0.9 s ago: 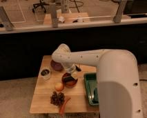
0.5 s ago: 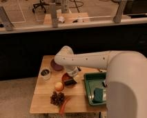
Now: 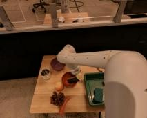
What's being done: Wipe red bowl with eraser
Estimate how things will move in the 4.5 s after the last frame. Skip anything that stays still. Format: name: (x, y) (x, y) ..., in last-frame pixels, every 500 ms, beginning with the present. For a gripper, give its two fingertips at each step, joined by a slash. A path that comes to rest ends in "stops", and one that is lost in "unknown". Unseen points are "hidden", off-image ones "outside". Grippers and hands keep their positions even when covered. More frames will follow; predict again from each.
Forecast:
black eraser: (73, 80) (72, 77) (67, 77) (67, 81) (70, 80) (72, 78) (67, 78) (67, 81) (70, 83) (71, 80)
robot's right gripper: (80, 80)/(79, 79) (79, 76)/(78, 75) (74, 76)/(73, 76) (74, 80)/(73, 80) (77, 82)/(77, 81) (79, 78)/(78, 77) (74, 76)/(74, 76) (73, 80)/(72, 79) (76, 82)/(76, 81) (78, 79)/(78, 78)

